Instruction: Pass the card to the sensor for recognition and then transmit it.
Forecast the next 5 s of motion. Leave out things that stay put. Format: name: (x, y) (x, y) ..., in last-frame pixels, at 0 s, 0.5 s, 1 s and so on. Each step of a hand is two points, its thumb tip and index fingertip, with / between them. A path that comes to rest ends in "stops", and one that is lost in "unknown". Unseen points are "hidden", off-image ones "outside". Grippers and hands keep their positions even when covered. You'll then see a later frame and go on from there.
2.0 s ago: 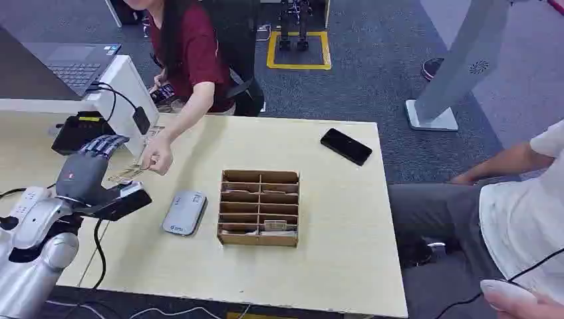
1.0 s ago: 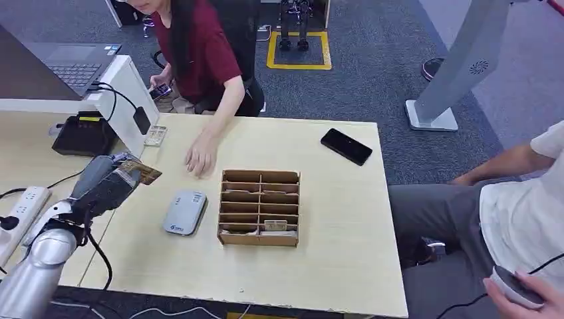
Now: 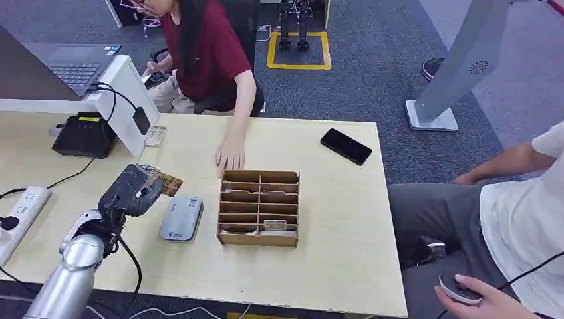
gold-brown card: (163, 182) (165, 188) (167, 195) (171, 199) (176, 204) (175, 206) (174, 208) (173, 209) (173, 208) (174, 208) (178, 211)
round white controller: (461, 289) (453, 287) (448, 281) (441, 277) (434, 277) (431, 282) (428, 287) (425, 291) (425, 287) (429, 283) (449, 263)
dark smartphone: (155, 80) (156, 62) (162, 43) (159, 40) (156, 40) (159, 41) (162, 42) (165, 43) (164, 46) (164, 49) (165, 52)
left robot hand: (159, 182)/(148, 168) (162, 189)/(153, 176) (165, 194)/(156, 182) (169, 200)/(159, 186) (175, 205)/(165, 190) (174, 206)/(164, 192) (173, 207)/(164, 193) (172, 208)/(164, 194) (172, 208)/(164, 193) (174, 208)/(167, 193) (178, 210)/(172, 196)
woman's hand, right in image: (218, 164)/(219, 175) (202, 117)/(203, 125) (167, 4)/(160, 0) (186, 0)/(181, 0) outside outside outside (177, 78)/(173, 84) (176, 81)/(172, 89) (174, 91)/(171, 99) (178, 99)/(177, 108)
woman's hand, left in image: (148, 71)/(143, 77) (159, 51)/(153, 59) (167, 32)/(162, 41) (164, 27)/(158, 37) (159, 30)/(157, 38) (162, 32)/(159, 39) (164, 33)/(161, 40) (165, 35)/(161, 42) (161, 39)/(159, 46) (162, 43)/(160, 49) (165, 44)/(163, 51)
man's hand with wristwatch: (457, 277)/(436, 287) (449, 276)/(430, 287) (443, 271)/(426, 282) (438, 268)/(420, 278) (430, 268)/(415, 279) (427, 273)/(412, 286) (423, 278)/(409, 293) (421, 281)/(407, 297) (421, 278)/(408, 293) (427, 275)/(412, 288) (449, 255)/(426, 261)

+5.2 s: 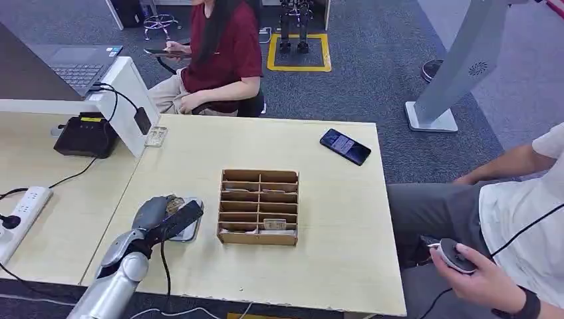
gold-brown card: (180, 211) (182, 213) (163, 183) (137, 128) (126, 99) (126, 93) (153, 119) (161, 132) (157, 135) stops
round white controller: (457, 256) (457, 228) (449, 215) (429, 208) (422, 204) (427, 205) hidden hidden hidden hidden hidden
dark smartphone: (165, 53) (162, 60) (162, 66) (163, 74) (161, 78) (160, 76) (161, 66) (164, 65) (166, 54) (167, 49) (167, 45)
left robot hand: (179, 211)/(174, 197) (181, 212)/(176, 200) (160, 183)/(149, 171) (135, 130)/(121, 117) (126, 103)/(116, 90) (127, 100)/(123, 81) (137, 108)/(136, 69) (176, 177)/(179, 119) (201, 228)/(212, 168) (209, 242)/(228, 188) (210, 250)/(231, 199)
woman's hand, right in image: (180, 102)/(179, 111) (178, 100)/(178, 109) (186, 102)/(184, 109) (184, 104)/(181, 115) (158, 97)/(155, 108) (130, 89)/(127, 96) (156, 114)/(156, 122) (168, 128)/(163, 140) (161, 125)/(154, 140) (163, 123)/(152, 137) (160, 124)/(154, 134)
woman's hand, left in image: (167, 45)/(164, 52) (163, 52)/(161, 58) (163, 55)/(161, 63) (157, 64)/(157, 72) (152, 70)/(154, 77) (152, 67)/(152, 75) (149, 57)/(152, 65) (153, 52)/(158, 62) (163, 44)/(162, 51) (163, 39)/(161, 46) (164, 35)/(163, 42)
man's hand with wristwatch: (458, 247)/(432, 250) (468, 226)/(433, 223) (465, 216)/(426, 210) (445, 208)/(410, 204) (436, 204)/(403, 201) (440, 207)/(405, 202) (534, 207)/(508, 204) outside (555, 221)/(530, 218) (539, 228)/(514, 224) (531, 229)/(505, 226)

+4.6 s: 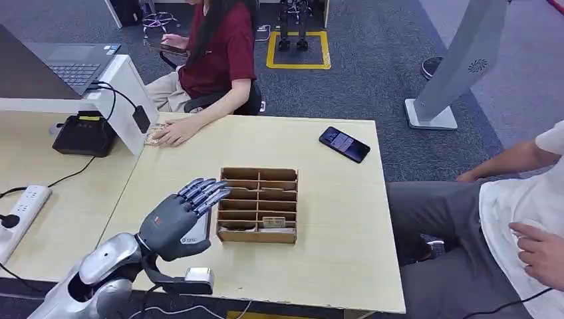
beige card: (238, 229) (238, 229) (238, 229) (238, 229) (238, 229) (238, 229) (235, 230) (232, 230) (187, 175) (143, 120) (112, 81)
round white controller: hidden hidden hidden (495, 225) (488, 230) (488, 232) (494, 233) (501, 235) (483, 242) (465, 249) (450, 254)
left robot hand: (210, 243)/(230, 191) (211, 251)/(231, 201) (222, 254)/(241, 204) (234, 257)/(252, 207) (235, 256)/(250, 206) (233, 254)/(247, 205) (232, 244)/(242, 212) (232, 232)/(237, 222) (188, 178)/(189, 166) (145, 124)/(141, 109) (112, 85)/(104, 65)
woman's hand, right in image: (164, 123)/(152, 137) (159, 124)/(154, 133) (159, 125)/(154, 131) (159, 125)/(154, 130) (159, 124)/(156, 130) (161, 128)/(156, 136) (161, 129)/(156, 137) (160, 129)/(155, 137) (164, 122)/(155, 135) (167, 115)/(156, 132) (170, 111)/(157, 130)
man's hand with wristwatch: (535, 229)/(509, 226) (530, 229)/(504, 226) (518, 227)/(490, 223) (506, 225)/(476, 221) (503, 228)/(469, 227) (505, 231)/(469, 230) (510, 233)/(476, 231) (516, 234)/(483, 233) (497, 238)/(463, 242) (477, 242)/(444, 252) (462, 246)/(428, 259)

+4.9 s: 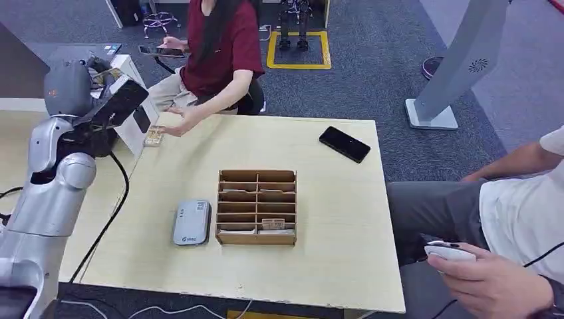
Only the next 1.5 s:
beige card: (107, 77) (130, 98) (152, 119) (165, 131)
dark smartphone: (163, 51) (167, 46) (171, 40) (173, 37)
left robot hand: (110, 81)/(103, 64) (118, 101)/(109, 69) (125, 120)/(115, 73) (130, 132)/(119, 76)
woman's hand, right in image: (169, 109)/(156, 130) (172, 116)/(163, 131) (175, 122)/(170, 132) (176, 126)/(175, 132)
woman's hand, left in image: (164, 41)/(159, 48) (162, 37)/(159, 44) (161, 33)/(160, 40) (159, 31)/(160, 37)

